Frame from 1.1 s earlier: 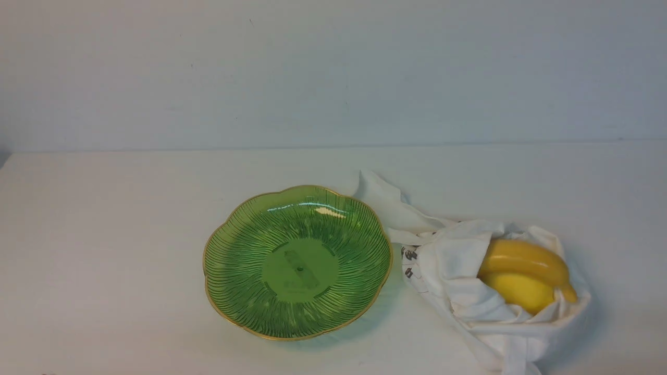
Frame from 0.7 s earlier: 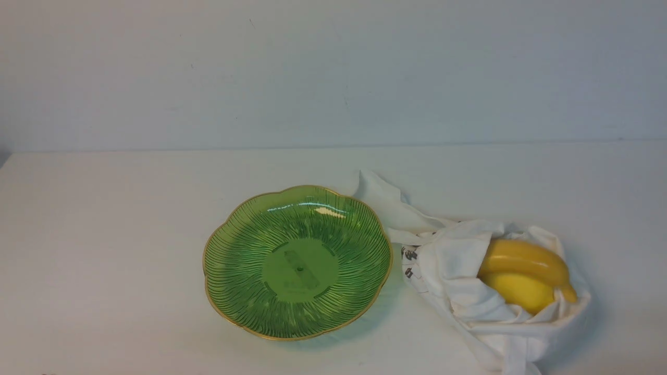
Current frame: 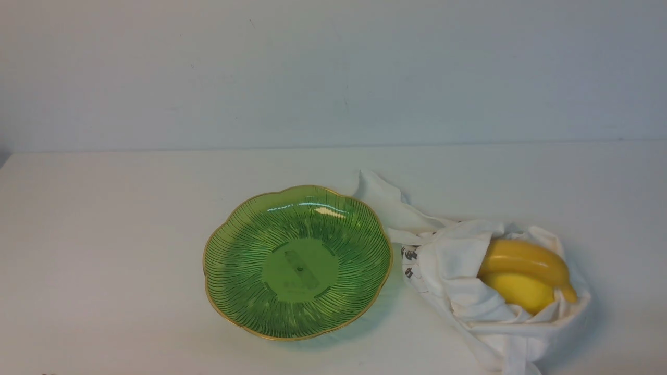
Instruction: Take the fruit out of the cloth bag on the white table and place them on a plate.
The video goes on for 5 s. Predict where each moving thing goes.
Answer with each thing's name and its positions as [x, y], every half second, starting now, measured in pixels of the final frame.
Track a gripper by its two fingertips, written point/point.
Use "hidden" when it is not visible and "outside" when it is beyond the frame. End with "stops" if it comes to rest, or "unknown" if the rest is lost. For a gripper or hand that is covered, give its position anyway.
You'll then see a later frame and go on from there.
yellow banana: [524, 260] [524, 260] [524, 260] [524, 260] [524, 260] [524, 259] [529, 258] [509, 256] [424, 245] [338, 235] [310, 232]
robot's right gripper: outside outside outside outside [594, 238]/[603, 234] [531, 267]/[570, 240] [538, 279]/[556, 267] [580, 290]/[601, 277] [647, 181]/outside [395, 210]/[418, 201] [317, 260]/[354, 240]

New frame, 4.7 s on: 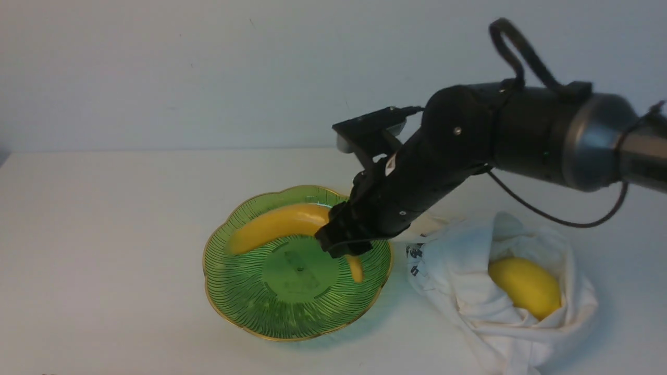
yellow banana: [298, 230] [320, 233] [322, 236] stops
robot's right gripper: [334, 247]/[354, 236] [330, 251]/[376, 227] [593, 31]/[594, 31] outside outside outside outside outside outside stops

